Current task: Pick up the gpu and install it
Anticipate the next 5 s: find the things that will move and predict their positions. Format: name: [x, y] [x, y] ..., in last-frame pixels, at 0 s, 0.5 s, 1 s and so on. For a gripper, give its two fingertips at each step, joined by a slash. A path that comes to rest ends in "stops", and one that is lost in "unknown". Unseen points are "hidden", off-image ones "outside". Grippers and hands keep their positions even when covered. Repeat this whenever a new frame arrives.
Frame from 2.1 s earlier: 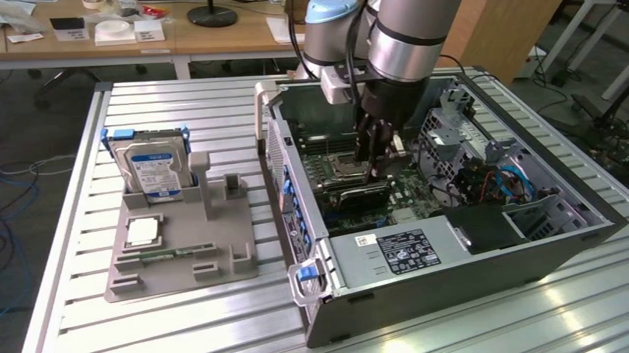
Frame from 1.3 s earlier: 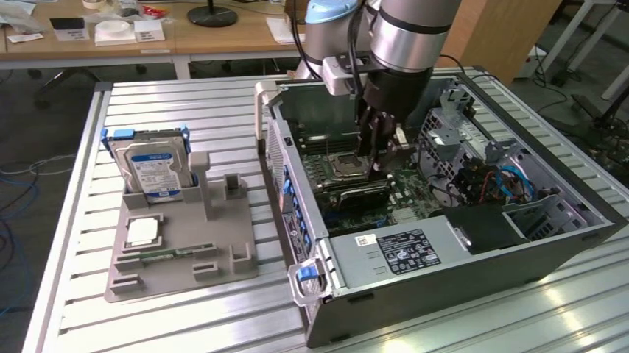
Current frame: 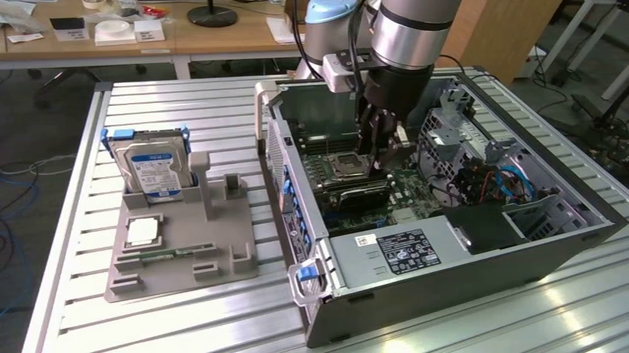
gripper: [363, 155]/[373, 175] [363, 156]/[372, 174] [365, 161]/[370, 170] [367, 165]/[367, 165] [367, 165]/[367, 165] [367, 165]/[367, 165] [367, 166]/[367, 167] stops

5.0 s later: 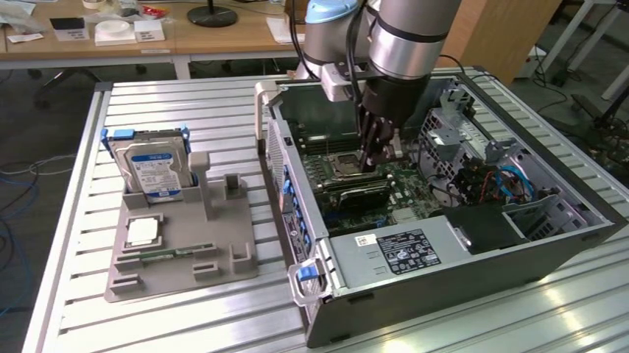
gripper: [366, 170]/[366, 170] [365, 174]/[365, 174] [364, 174]/[364, 175] [362, 173]/[362, 173] [360, 177]/[361, 177] [360, 179]/[360, 180] [359, 182]/[359, 182] stops

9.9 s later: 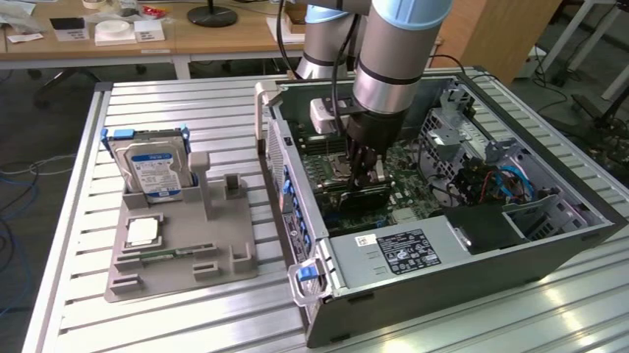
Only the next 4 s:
gripper: [354, 190]/[354, 190] [354, 190]/[354, 190] [354, 190]/[354, 190] [355, 186]/[355, 187] [356, 181]/[356, 182] [358, 175]/[358, 175] [360, 169]/[360, 170] [362, 163]/[362, 163] [363, 159]/[363, 159]

